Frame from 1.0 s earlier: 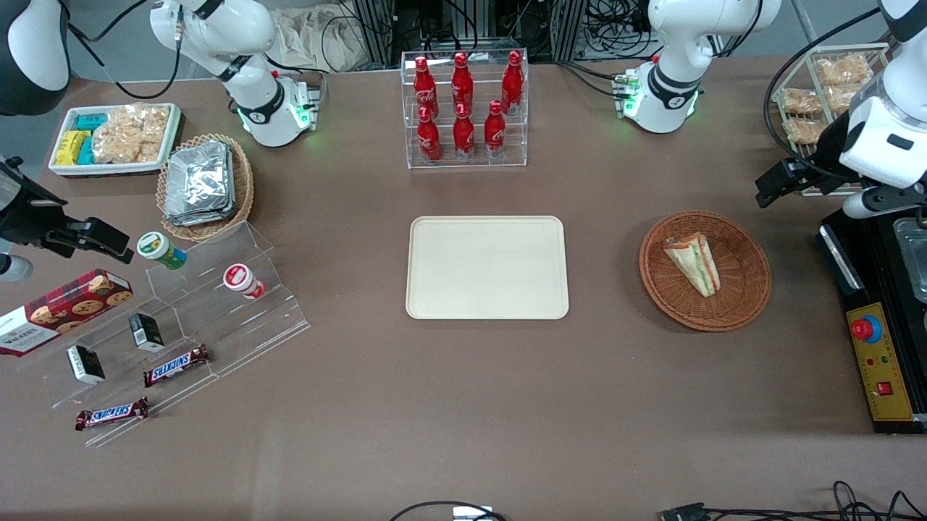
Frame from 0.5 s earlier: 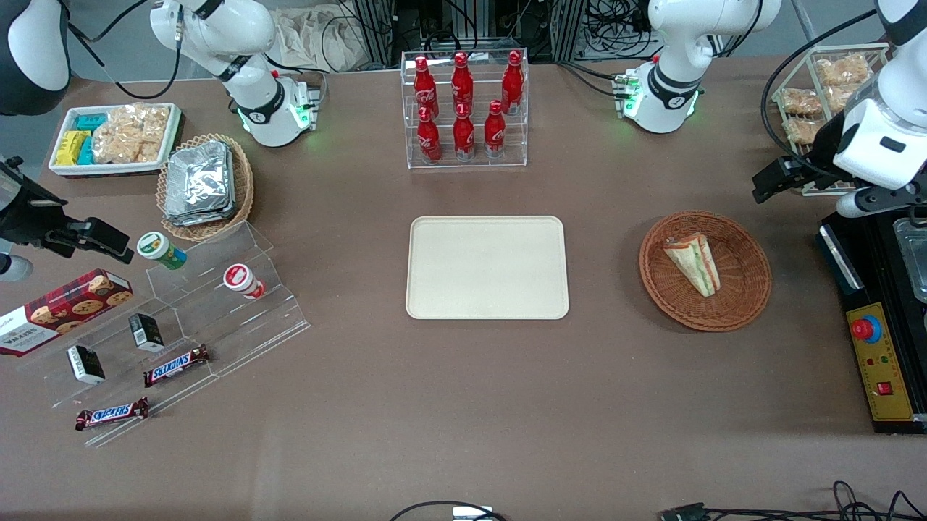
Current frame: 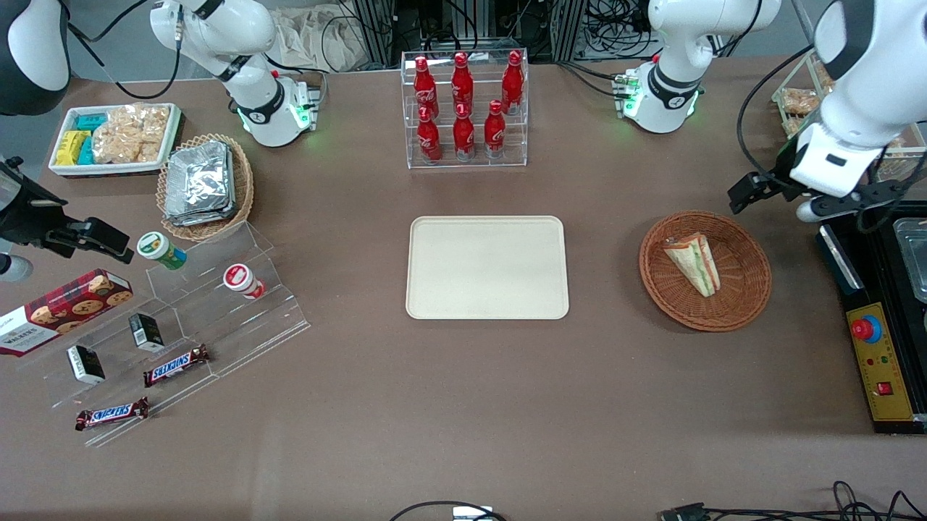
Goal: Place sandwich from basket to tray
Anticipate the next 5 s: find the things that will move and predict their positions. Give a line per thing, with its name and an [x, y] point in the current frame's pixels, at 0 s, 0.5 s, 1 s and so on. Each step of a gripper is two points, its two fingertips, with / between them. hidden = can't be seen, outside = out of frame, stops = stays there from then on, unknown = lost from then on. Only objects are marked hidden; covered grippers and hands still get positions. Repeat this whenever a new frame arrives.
wrapped triangular sandwich: [695, 263] [695, 263] [695, 263] [695, 263] [696, 264] [701, 263] [743, 219] [762, 187] [633, 216] [560, 234] [540, 263]
gripper: [736, 209]/[784, 196] [707, 243]/[746, 231] [688, 268]/[723, 257] [684, 270]/[718, 259] [691, 269]/[706, 264] [699, 267]/[704, 265] [748, 220]/[755, 218] [760, 189]/[771, 189] [624, 201]/[636, 203] [557, 216]/[567, 217] [536, 250]/[544, 251]

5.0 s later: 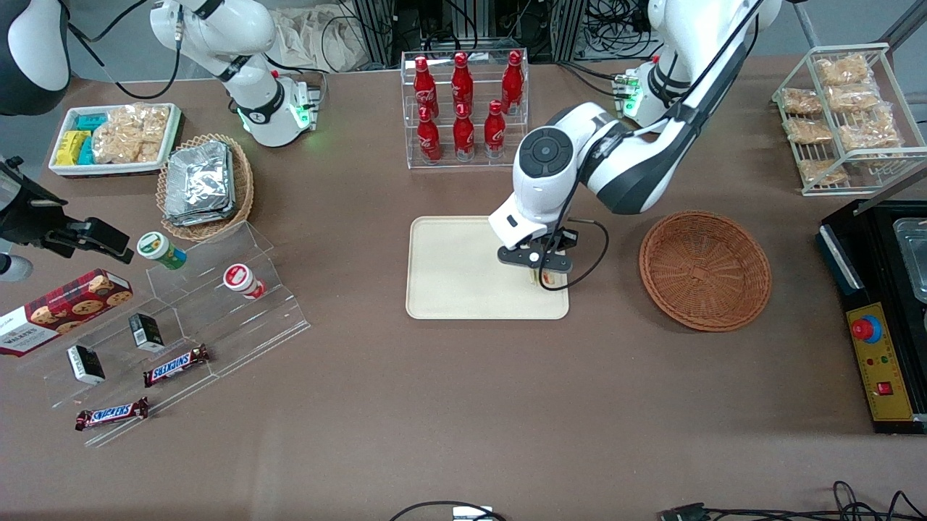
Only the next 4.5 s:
gripper: [536, 250]/[544, 251] [537, 266]/[544, 267] [535, 273]/[547, 273] [523, 271]/[560, 273] [540, 269]/[583, 269] [646, 242]/[699, 240] [764, 211]/[816, 202] [797, 193]/[855, 183] [801, 206]/[861, 199] [797, 201]/[858, 196]

